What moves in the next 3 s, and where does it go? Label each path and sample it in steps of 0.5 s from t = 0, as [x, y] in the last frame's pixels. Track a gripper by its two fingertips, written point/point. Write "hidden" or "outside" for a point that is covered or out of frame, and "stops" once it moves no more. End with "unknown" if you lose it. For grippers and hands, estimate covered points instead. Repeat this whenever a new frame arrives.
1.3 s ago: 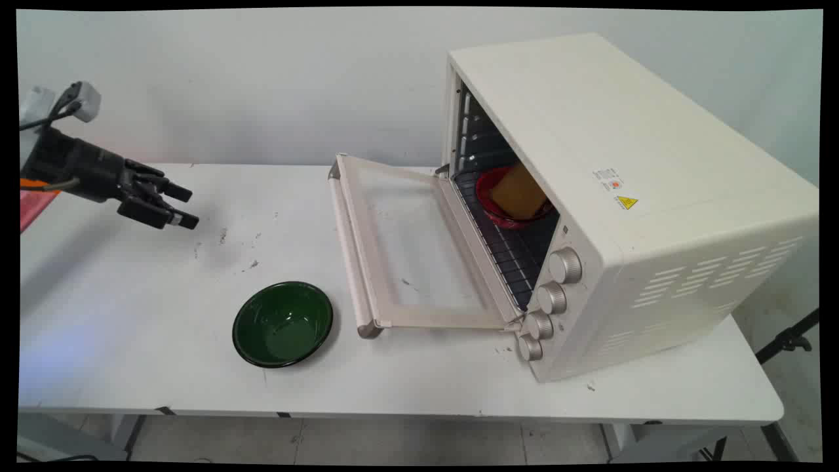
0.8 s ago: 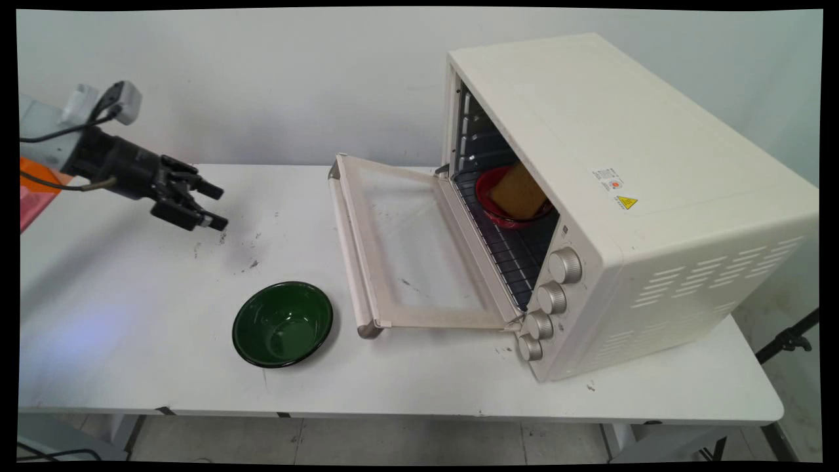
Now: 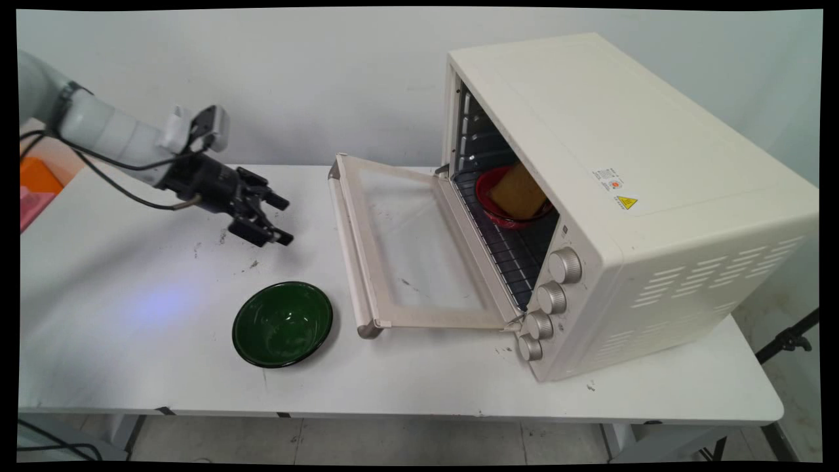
oven door with glass window: [412, 246] [412, 246] [412, 246] [412, 246] [412, 245] [418, 235] [425, 224]
black robot gripper: [287, 205]/[291, 240] [322, 226]/[323, 241] [340, 235]/[340, 243] [349, 237]/[348, 245] [358, 240]/[357, 248] [370, 222]/[368, 230] [381, 204]/[379, 212]

